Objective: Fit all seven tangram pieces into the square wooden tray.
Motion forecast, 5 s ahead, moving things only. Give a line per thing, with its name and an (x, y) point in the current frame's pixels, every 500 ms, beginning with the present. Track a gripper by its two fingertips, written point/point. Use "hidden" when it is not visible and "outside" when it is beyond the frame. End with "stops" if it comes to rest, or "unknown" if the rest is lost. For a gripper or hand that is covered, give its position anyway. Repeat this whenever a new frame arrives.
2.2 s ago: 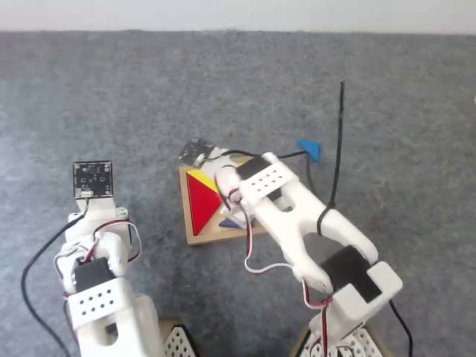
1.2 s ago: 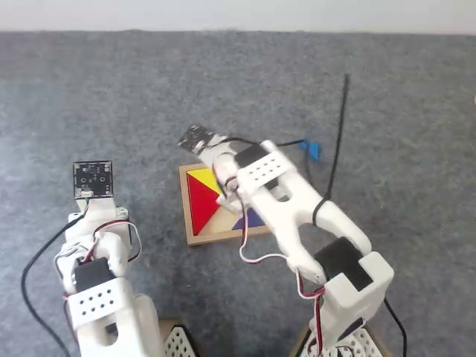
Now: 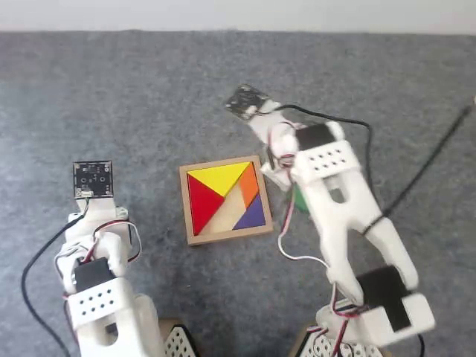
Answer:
right gripper: (276, 176)/(283, 170) (292, 203)/(299, 196) (302, 203)/(310, 196) (313, 204)/(323, 193) (323, 224)/(330, 206) (316, 225)/(321, 209) (286, 218)/(291, 202) (258, 214)/(261, 197) (237, 222)/(237, 206) (224, 225)/(223, 209) (226, 219)/(227, 205)

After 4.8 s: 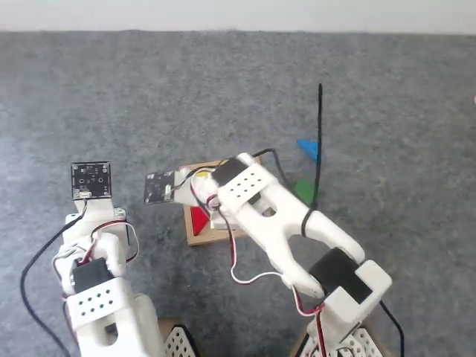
small tan triangle: hidden (222, 219) (213, 227) stops
right gripper: (225, 222)/(225, 206) (226, 215)/(230, 205) (221, 222)/(223, 213) (220, 225)/(222, 216) (242, 210)/(247, 202) (284, 197)/(296, 183) (295, 207)/(309, 182) (299, 208)/(311, 181) (300, 207)/(312, 182) (298, 205)/(310, 181) (311, 195)/(325, 173)

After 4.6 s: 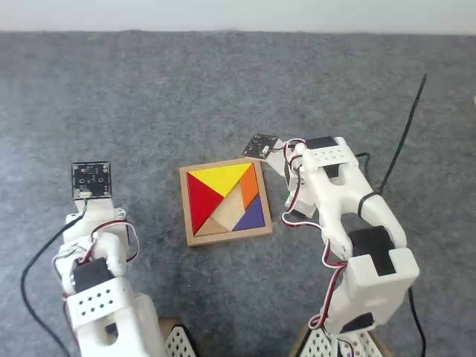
green square: (303, 193) hidden hidden (247, 196) (229, 206) hidden (227, 214) hidden hidden (227, 214) (227, 214)
right gripper: (297, 205)/(309, 181) (314, 193)/(329, 171) (311, 188)/(327, 167) (240, 206)/(255, 185) (222, 219)/(236, 197) (220, 226)/(234, 203) (242, 206)/(254, 190) (222, 219)/(230, 207) (236, 206)/(244, 195) (250, 192)/(259, 183) (271, 177)/(281, 166)

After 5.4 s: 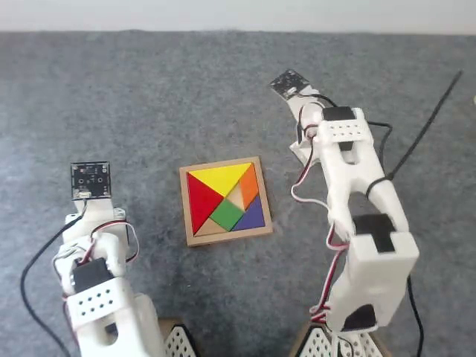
small blue triangle: hidden (311, 149) (311, 149) (311, 152) (310, 158) (292, 175) (269, 194) (253, 196) (239, 194) stops
right gripper: (301, 157)/(315, 144) (302, 153)/(316, 141) (304, 153)/(317, 141) (305, 157)/(316, 146) (304, 162)/(316, 151) (285, 179)/(295, 167) (262, 199)/(269, 186) (250, 203)/(255, 189) (242, 202)/(245, 188) (244, 205)/(247, 191) (248, 208)/(254, 195)

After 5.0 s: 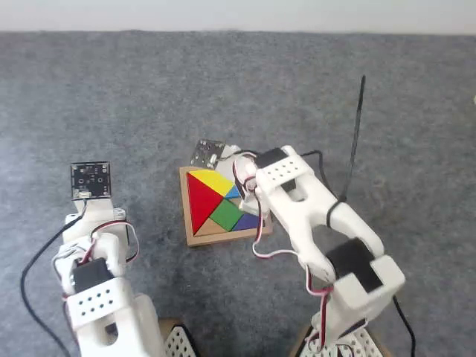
left gripper: (110, 222)/(118, 222) (110, 222)/(118, 222) (110, 222)/(118, 222) (110, 222)/(118, 222) (110, 222)/(118, 222) (120, 220)/(127, 221) (129, 225)/(137, 225) (130, 240)/(137, 241) (131, 243)/(139, 244) (132, 246)/(140, 247) (127, 248)/(134, 248)
right gripper: (248, 208)/(254, 195) (244, 202)/(250, 191) (240, 196)/(247, 186) (253, 193)/(260, 184) (289, 218)/(296, 212) (307, 235)/(314, 231) (309, 247)/(316, 244) stops

